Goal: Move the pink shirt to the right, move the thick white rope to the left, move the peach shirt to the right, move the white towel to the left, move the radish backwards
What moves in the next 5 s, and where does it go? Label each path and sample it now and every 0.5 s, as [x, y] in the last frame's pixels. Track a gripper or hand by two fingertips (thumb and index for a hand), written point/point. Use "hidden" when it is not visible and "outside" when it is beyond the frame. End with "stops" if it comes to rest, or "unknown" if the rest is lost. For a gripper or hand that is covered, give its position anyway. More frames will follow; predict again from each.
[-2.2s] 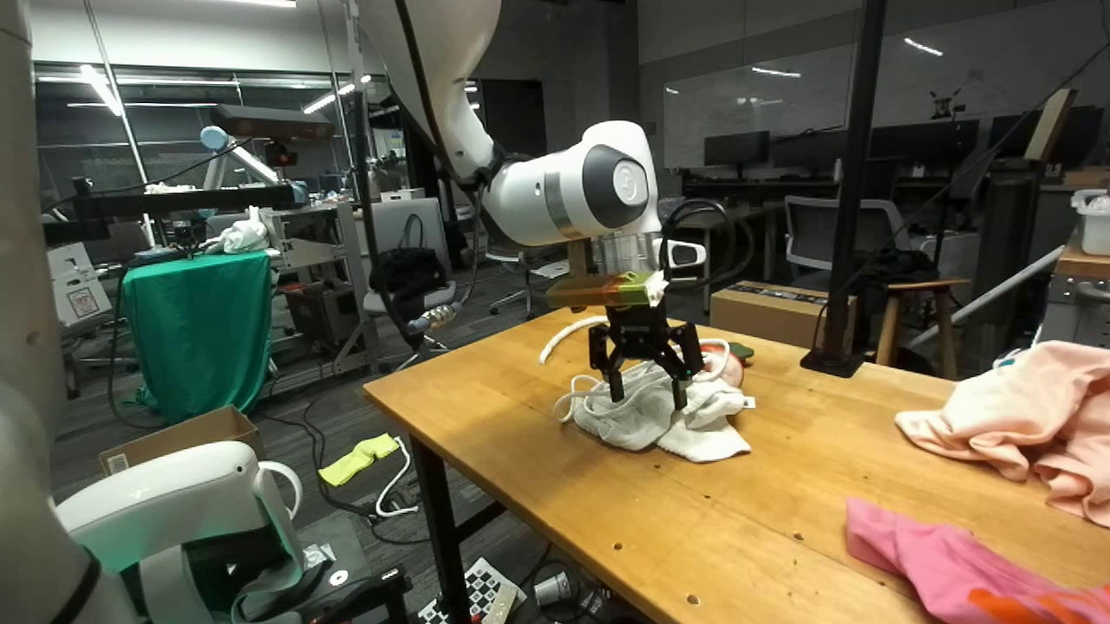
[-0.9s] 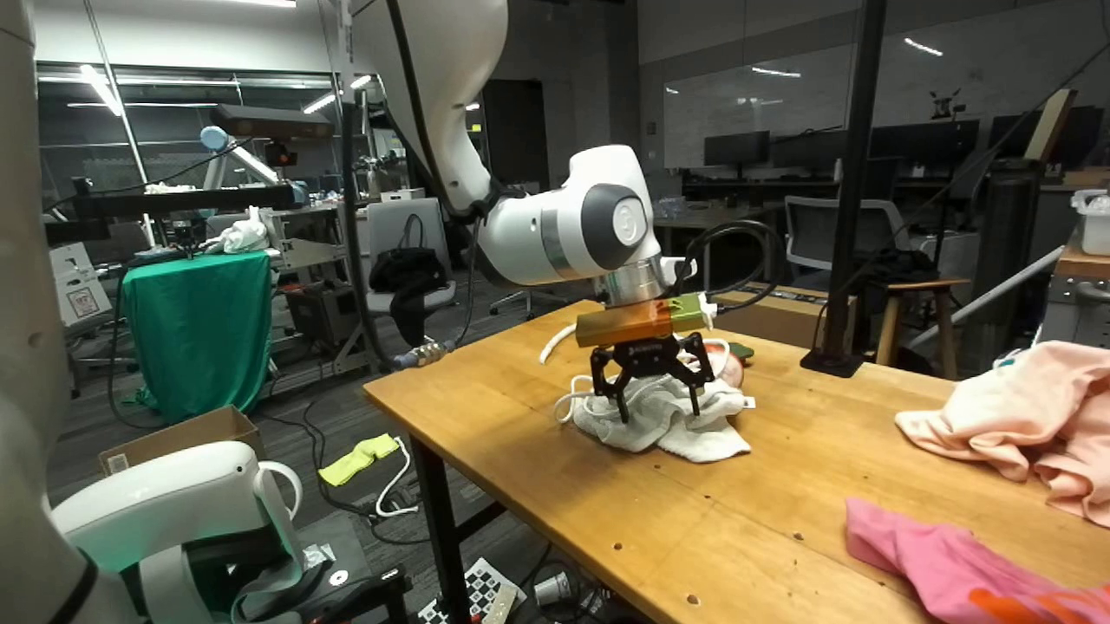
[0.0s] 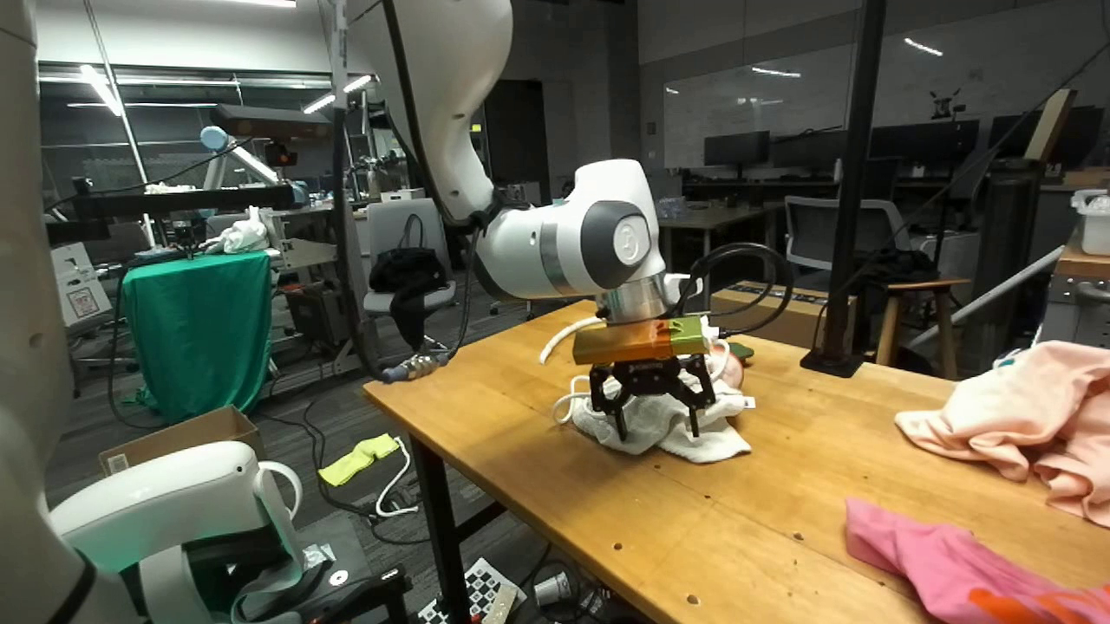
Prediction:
white towel: [663, 413] [663, 413] [692, 409] [724, 406] [759, 391] [802, 345] [787, 301] [684, 289] [587, 311] [528, 327] [491, 341]
thin white rope: [638, 390] [638, 392] [665, 405] [694, 419] [716, 432] [723, 442] stops
gripper: [693, 433]/[626, 437] [691, 442]/[629, 442] [680, 444]/[656, 443] [719, 403]/[713, 403] [797, 360]/[790, 361] [832, 279]/[824, 281] [791, 196]/[785, 198] [665, 201]/[661, 203] [575, 234]/[571, 235] [521, 242]/[516, 244] [480, 264]/[476, 264]

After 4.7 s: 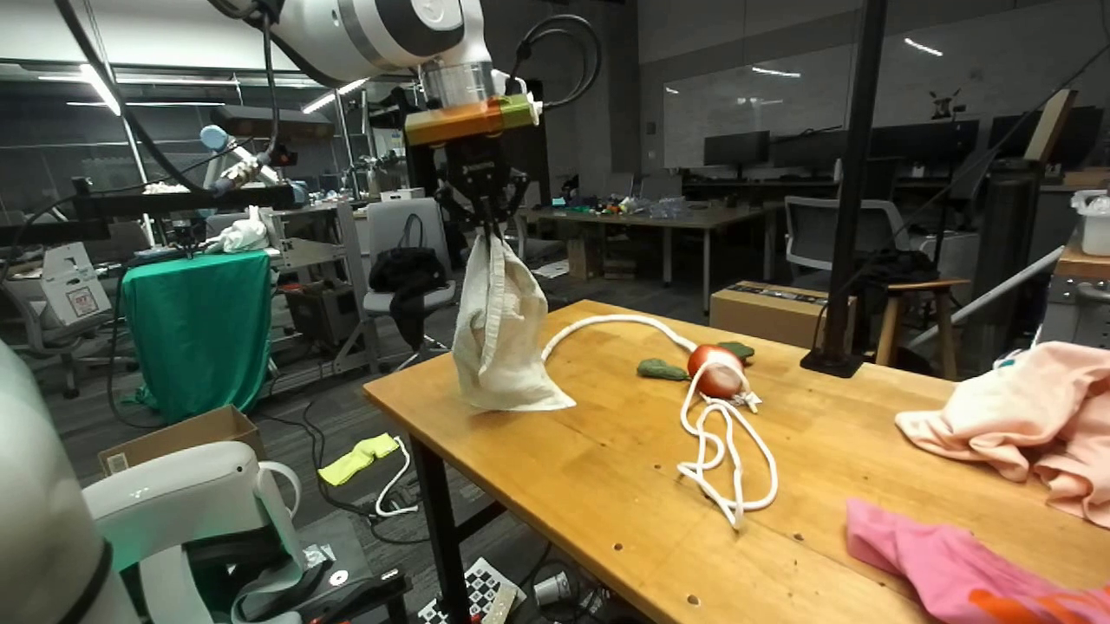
white towel: [505, 333] [479, 349] [474, 374] [474, 385] stops
human hand: outside [5, 203]/[12, 211] [11, 239]/[20, 249] outside outside [37, 243]/[53, 254] [63, 253]/[80, 263] [82, 278]/[104, 282] [94, 300]/[116, 300] [99, 312]/[119, 315] [100, 317]/[119, 321]
gripper: [501, 249]/[496, 250] [467, 279]/[462, 280] [471, 322]/[466, 322] [487, 357]/[481, 357] [516, 352]/[478, 355] [584, 304]/[530, 321] [647, 273]/[595, 297] [690, 296]/[637, 314] [721, 325]/[667, 337] [730, 350]/[676, 356] [732, 361]/[678, 366]

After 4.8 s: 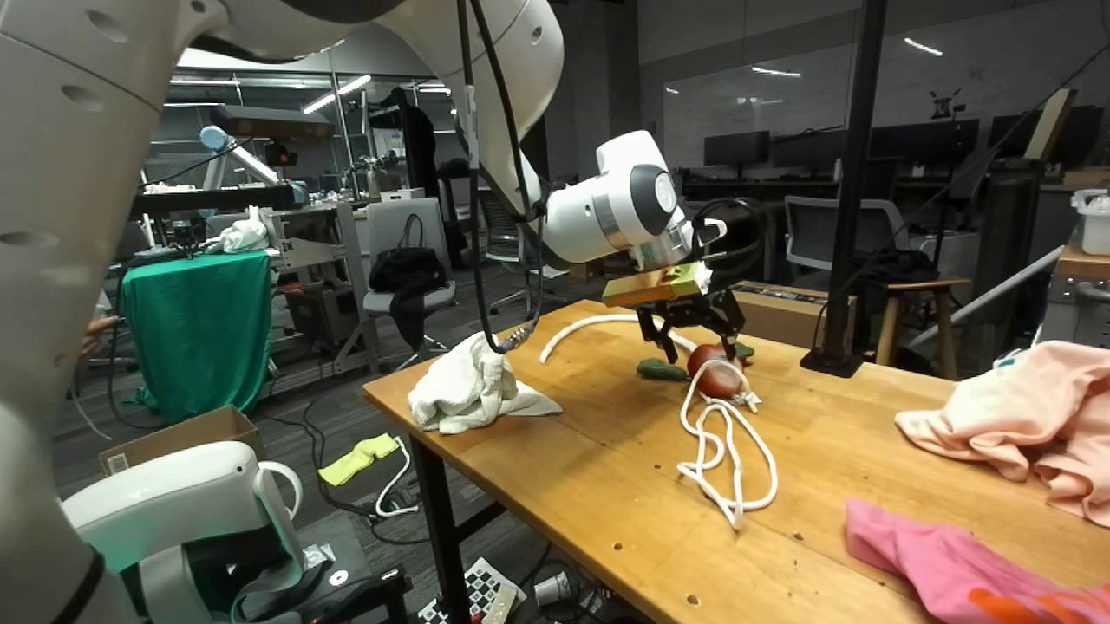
red plush radish with green leaves: [709, 367] [709, 369] [707, 369] [694, 366] [668, 357] [639, 350] [605, 345] [594, 330] [583, 314] [572, 297] [571, 256]
thick white rope: [617, 333] [617, 333] [617, 333] [613, 332] [604, 331] [588, 329] [571, 329] [568, 328] stops
human hand: [101, 317]/[121, 321] [98, 317]/[116, 322] [99, 315]/[115, 320] [105, 309]/[122, 312] [114, 300]/[134, 300] [121, 284]/[139, 286] outside outside outside [139, 215]/[160, 218] outside
gripper: [730, 357]/[677, 362] [734, 367]/[688, 372] [718, 370]/[703, 371] [700, 368]/[691, 368] [666, 359]/[658, 359] [635, 351]/[627, 351] [601, 345]/[594, 344] [573, 339]/[565, 339] [573, 314]/[566, 315] [573, 285]/[566, 285] [576, 245]/[569, 245]

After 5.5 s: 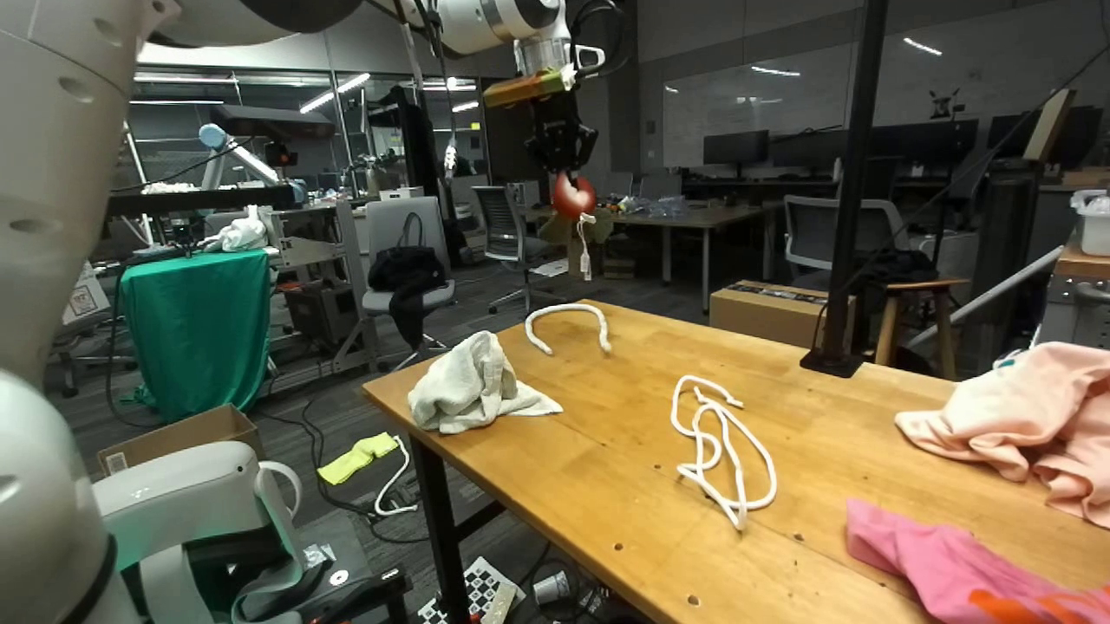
red plush radish with green leaves: [571, 206] [615, 219] [659, 232] [706, 259] [723, 309] [723, 333] stops
human hand: outside outside [175, 237]/[194, 241] [185, 261]/[202, 267] [179, 317]/[194, 324] outside outside outside outside outside outside
gripper: [576, 192]/[569, 193] [594, 172]/[587, 174] [654, 206]/[646, 208] [711, 246]/[704, 248] [729, 298]/[721, 300] [728, 329]/[721, 329] [733, 322]/[707, 324] [728, 272]/[682, 282] [674, 250]/[619, 263] [602, 258]/[542, 264] [579, 265]/[518, 267]

